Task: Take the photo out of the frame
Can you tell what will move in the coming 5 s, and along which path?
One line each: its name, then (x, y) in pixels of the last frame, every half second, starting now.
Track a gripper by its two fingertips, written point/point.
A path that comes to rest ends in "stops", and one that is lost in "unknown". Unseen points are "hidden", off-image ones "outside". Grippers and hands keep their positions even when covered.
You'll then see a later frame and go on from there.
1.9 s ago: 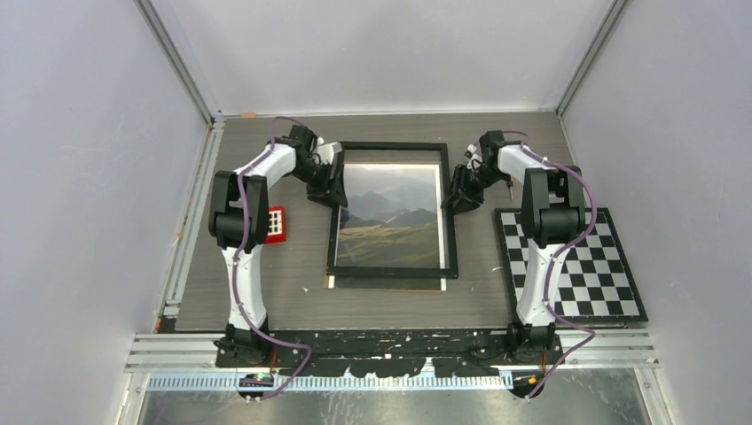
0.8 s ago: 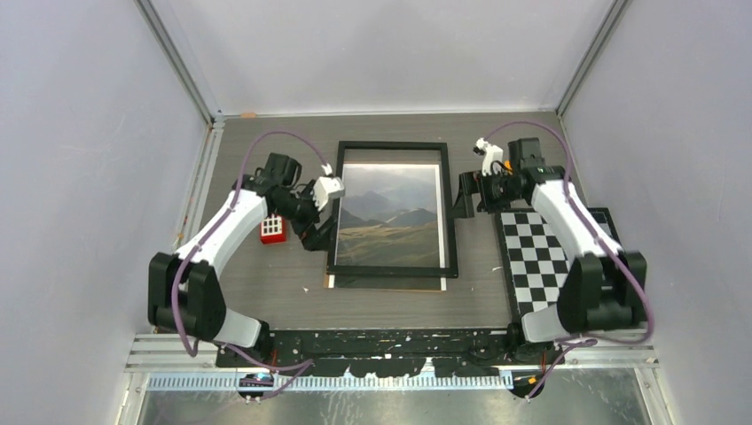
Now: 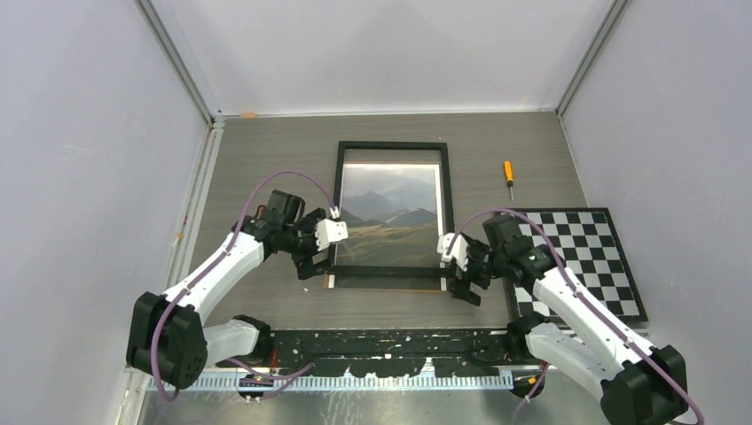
black picture frame: (392, 207) (392, 207) (391, 205) (390, 202) (386, 196) (386, 193) stops
robot's left gripper: (319, 239)/(325, 271) (318, 232)/(327, 264) (319, 229)/(328, 261) (320, 228)/(330, 259) (321, 228)/(330, 259) (321, 228)/(330, 259) (321, 230)/(331, 260) (323, 233)/(340, 255) (334, 250)/(343, 276) (342, 253)/(347, 279) (343, 253)/(349, 278)
robot's right gripper: (452, 294)/(457, 261) (451, 294)/(453, 261) (448, 288)/(451, 254) (448, 282)/(450, 253) (445, 269)/(448, 250) (443, 264)/(449, 240) (442, 254)/(449, 231) (444, 253)/(459, 230) (440, 237)/(459, 234) (440, 257)/(452, 266) (437, 258)/(444, 264)

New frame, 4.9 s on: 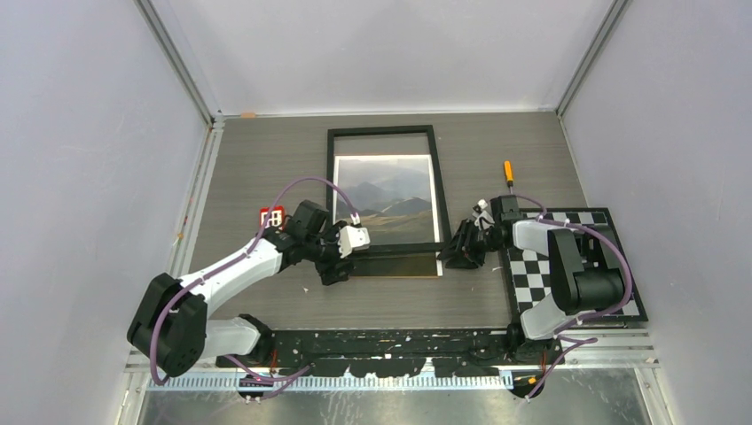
robot's left gripper: (343, 253)/(348, 278) (343, 255)/(349, 279) (351, 252)/(357, 279) (397, 259)/(398, 287) (428, 256)/(429, 273) (425, 256)/(426, 268) (420, 256)/(421, 268) (417, 253)/(419, 268) (417, 256)/(418, 265) stops

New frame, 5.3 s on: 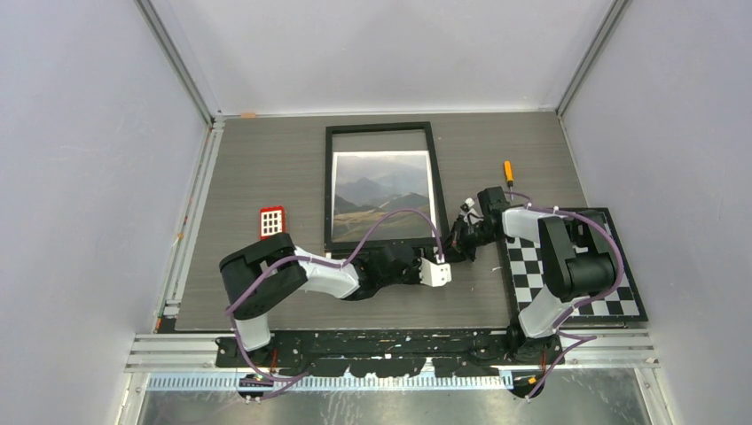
mountain landscape photo: (382, 208) (382, 208) (381, 208) (377, 212) (364, 223) (352, 234) (346, 221) (348, 158) (353, 95) (360, 113) (367, 155)
robot's left gripper: (420, 249)/(422, 265) (415, 246)/(417, 259) (404, 252)/(404, 257) (398, 258)/(398, 258) (389, 255)/(389, 256) (368, 227)/(368, 228) (329, 204)/(329, 205) (330, 107)/(331, 108) (341, 50)/(341, 51) (369, 137)/(369, 138) (383, 185)/(383, 186)
robot's right gripper: (433, 259)/(433, 259) (433, 258)/(433, 258) (433, 258)/(433, 258) (426, 247)/(440, 263) (432, 244)/(454, 260) (440, 233)/(464, 246) (441, 225)/(466, 238) (441, 211)/(465, 224) (445, 194)/(468, 210) (451, 193)/(473, 209) (452, 193)/(474, 209)

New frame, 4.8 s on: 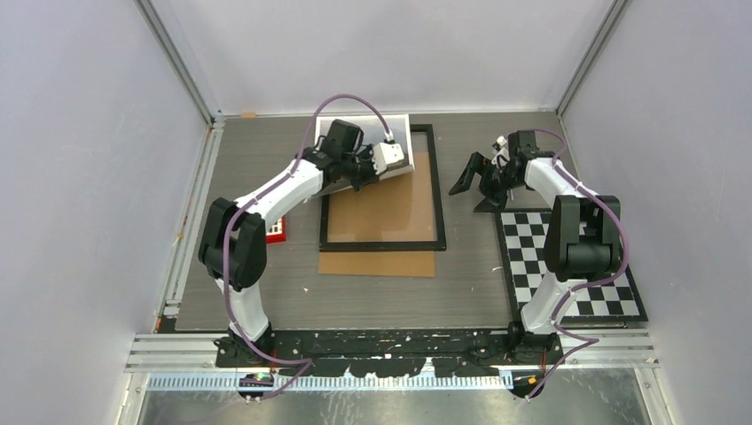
black picture frame: (382, 186) (382, 186) (382, 186) (382, 186) (382, 186) (382, 186) (380, 187) (379, 196) stops
mountain landscape photo: (364, 153) (371, 160) (373, 164) (375, 170) (376, 175) (376, 176) (376, 177) (377, 186) stops
robot's left gripper: (379, 180)/(379, 180) (386, 192)/(386, 193) (391, 199)/(391, 200) (385, 199)/(390, 221) (367, 220)/(372, 243) (316, 197)/(335, 207) (317, 204)/(336, 207) (320, 219)/(336, 221) (318, 225)/(334, 227) (302, 214)/(327, 226) (281, 127)/(311, 139)
robot's right gripper: (451, 193)/(474, 209) (451, 194)/(474, 210) (451, 194)/(473, 211) (448, 195)/(470, 211) (435, 200)/(454, 212) (432, 202)/(447, 211) (431, 212)/(438, 215) (428, 229)/(435, 231) (427, 235)/(439, 239) (433, 223)/(458, 228) (476, 144)/(502, 150)

